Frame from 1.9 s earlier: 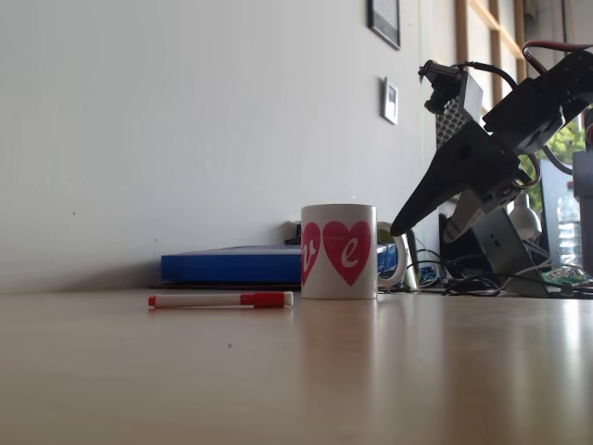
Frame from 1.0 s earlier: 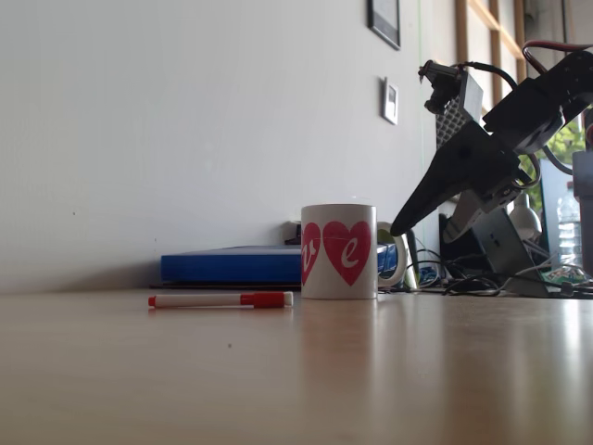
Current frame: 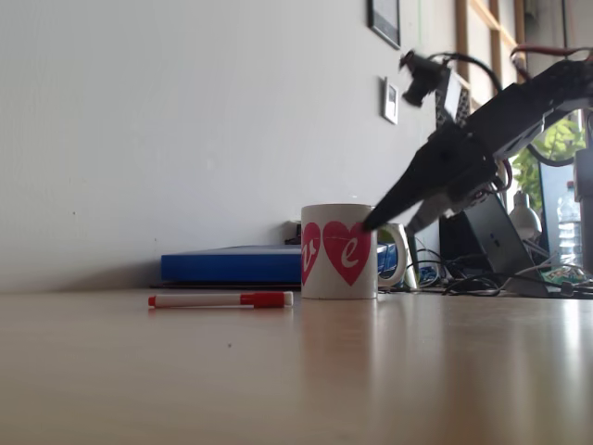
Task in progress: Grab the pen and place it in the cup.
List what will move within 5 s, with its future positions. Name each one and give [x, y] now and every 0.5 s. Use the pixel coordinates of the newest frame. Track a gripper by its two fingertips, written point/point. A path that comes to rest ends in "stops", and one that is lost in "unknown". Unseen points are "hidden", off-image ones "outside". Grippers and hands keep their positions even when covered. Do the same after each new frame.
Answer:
gripper: [351, 206]/[392, 225] [294, 158]/[338, 182] [250, 187]/[297, 197] [209, 226]/[263, 228] [188, 245]/[234, 236] [190, 264]/[227, 248] [197, 274]/[230, 259] [214, 282]/[241, 268] [222, 293]/[245, 280] [220, 293]/[243, 281] [218, 308]/[236, 296]

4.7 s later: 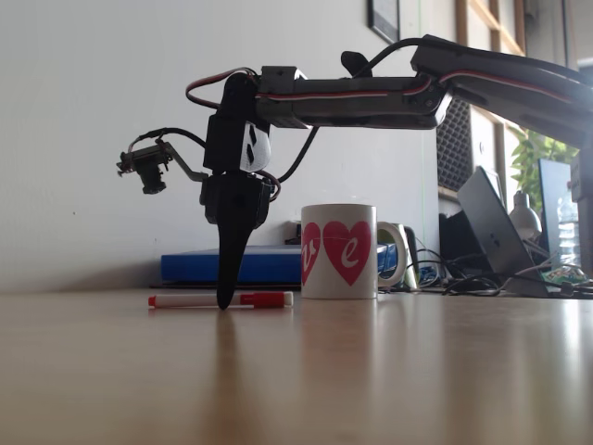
red and white pen: [221, 300] [221, 301] [221, 301] [225, 285] [248, 202] [274, 139] [309, 152] [319, 170] [326, 179] [340, 207] [342, 238]
gripper: [220, 293]/[242, 281] [216, 316]/[227, 308] [216, 314]/[218, 313] [216, 314]/[218, 313] [210, 202]/[213, 201] [268, 142]/[271, 141] [290, 157]/[293, 156] [297, 175]/[300, 174] [304, 185]/[307, 185] [307, 191]/[313, 190] [307, 191]/[329, 187]

